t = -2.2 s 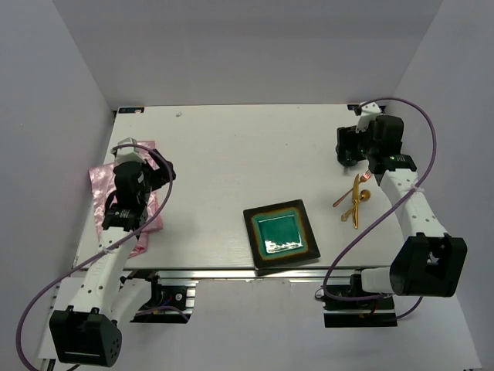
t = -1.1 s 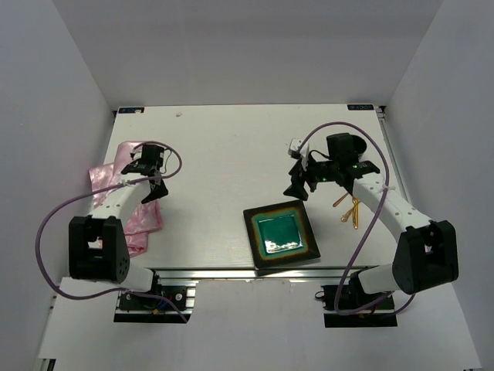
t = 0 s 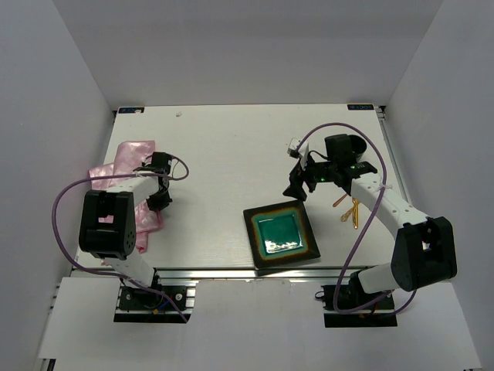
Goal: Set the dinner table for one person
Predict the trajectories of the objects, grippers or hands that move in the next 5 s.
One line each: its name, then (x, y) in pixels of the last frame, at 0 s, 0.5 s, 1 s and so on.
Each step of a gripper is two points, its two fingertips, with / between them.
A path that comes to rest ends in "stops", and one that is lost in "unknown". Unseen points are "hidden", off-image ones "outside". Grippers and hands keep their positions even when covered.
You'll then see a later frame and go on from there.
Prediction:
pink satin placemat: (127, 198) (128, 197) (129, 196) (129, 196) (131, 194) (163, 183) (218, 172) (245, 169) stops
robot's left gripper: (155, 210)/(158, 209) (161, 202)/(161, 202) (153, 203)/(165, 200) (157, 202)/(162, 200) (161, 200)/(161, 200) (210, 141)/(210, 141) (264, 155)/(282, 151) (191, 162)/(210, 153) (167, 185)/(186, 176) (163, 196)/(182, 186) (164, 196)/(183, 186)
robot's right gripper: (283, 193)/(289, 175) (284, 192)/(291, 175) (286, 196)/(293, 178) (287, 195)/(295, 178) (288, 194)/(295, 177) (292, 190)/(301, 173) (301, 182)/(314, 167) (298, 156)/(313, 150) (302, 165)/(317, 162) (311, 163)/(317, 162) (312, 169)/(312, 169)

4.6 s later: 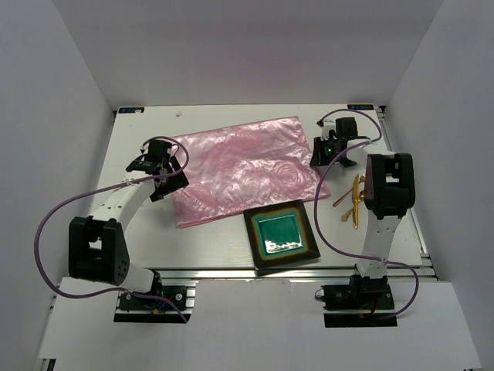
pink satin placemat: (245, 169) (245, 172) (254, 172) (262, 172) (262, 171) stops
dark green mug: (351, 150) (351, 150) (351, 150) (351, 150) (351, 150) (351, 150) (351, 150) (351, 150) (350, 148) (346, 143) (341, 135)
robot's left gripper: (163, 196)/(182, 187) (164, 195)/(183, 186) (164, 196)/(183, 187) (176, 187)/(194, 181) (187, 183)/(192, 181) (192, 173)/(192, 173) (184, 169)/(193, 166) (171, 159)/(188, 151) (172, 179)/(189, 170) stops
robot's right gripper: (310, 165)/(313, 165) (314, 170)/(314, 170) (330, 175)/(330, 175) (321, 171)/(334, 169) (318, 165)/(329, 161) (318, 163)/(330, 159) (330, 157)/(345, 154) (345, 162)/(362, 162) (345, 163)/(359, 163) (349, 159)/(352, 159) (348, 148)/(352, 148)

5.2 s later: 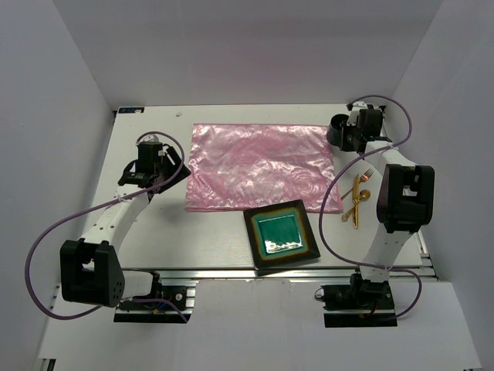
dark green mug: (339, 131) (312, 129) stops
square green and brown plate: (281, 235) (281, 235) (281, 235) (281, 235) (281, 235) (281, 235) (282, 235) (289, 235) (286, 239) (280, 240) (268, 220)
robot's left gripper: (172, 182)/(188, 171) (172, 182)/(188, 172) (172, 183)/(188, 173) (180, 182)/(195, 173) (226, 207)/(242, 202) (238, 231)/(252, 226) (253, 238)/(263, 234) (265, 243)/(266, 242) (262, 240)/(263, 240) (256, 237)/(257, 237) (245, 213)/(246, 213)
robot's right gripper: (340, 143)/(343, 143) (316, 141)/(319, 141) (314, 144)/(317, 143) (310, 147)/(324, 143) (316, 160)/(332, 150) (303, 200)/(312, 191) (306, 200)/(314, 188) (308, 199)/(316, 186) (308, 199)/(317, 187) (309, 196)/(319, 185) (310, 193)/(321, 181)

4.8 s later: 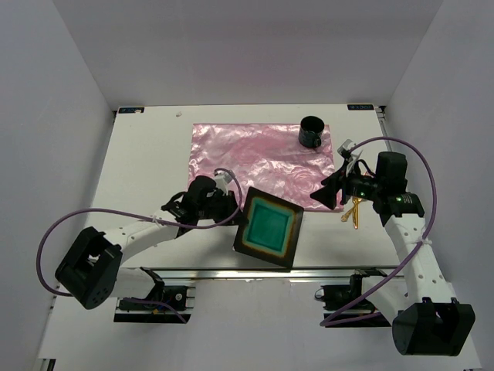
square green and brown plate: (269, 227) (266, 202) (267, 174) (266, 158) (265, 159) (263, 163) stops
robot's left gripper: (247, 220)/(248, 220) (243, 203)/(244, 203) (244, 164)/(245, 164) (244, 154)/(244, 154) (244, 160)/(244, 159) (240, 162)/(245, 158) (218, 139)/(227, 135) (190, 150)/(204, 144) (188, 171)/(202, 164) stops
robot's right gripper: (310, 194)/(320, 182) (311, 191)/(322, 180) (314, 190)/(325, 179) (314, 188)/(325, 179) (313, 188)/(324, 179) (314, 187)/(325, 178) (323, 182)/(335, 177) (351, 185)/(356, 185) (359, 194)/(367, 196) (358, 200)/(362, 201) (361, 195)/(364, 196)

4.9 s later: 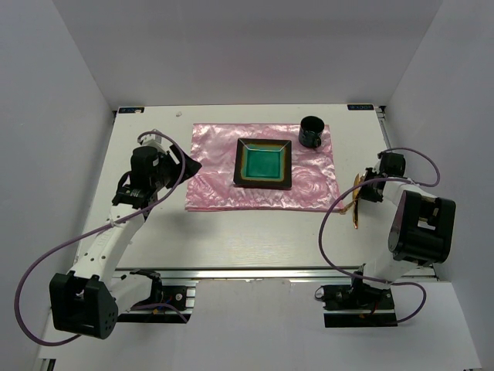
gold spoon: (356, 200) (360, 201) (366, 202) (340, 194) (319, 187) (316, 179) stops
robot's right gripper: (359, 196)/(363, 197) (362, 196)/(366, 198) (368, 196)/(368, 196) (353, 180)/(353, 180) (312, 178)/(312, 178) (311, 165)/(311, 165) (310, 169)/(316, 169) (325, 162)/(336, 160) (344, 182)/(356, 180) (350, 196)/(361, 195) (349, 204)/(359, 203)

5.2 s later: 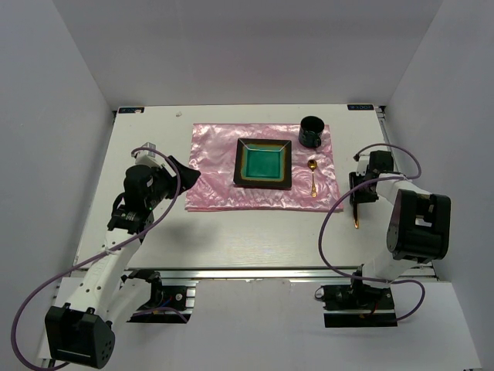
gold knife: (356, 201) (356, 201) (356, 201) (355, 201) (352, 200) (349, 197) (334, 183) (318, 172) (319, 176) stops
robot's right gripper: (352, 202)/(359, 202) (353, 201)/(360, 201) (353, 203)/(360, 203) (355, 203)/(357, 203) (352, 203)/(354, 203) (349, 199)/(350, 199) (331, 181)/(333, 181) (317, 174)/(320, 174) (333, 172)/(337, 172) (356, 178)/(360, 180) (356, 184)/(359, 185)

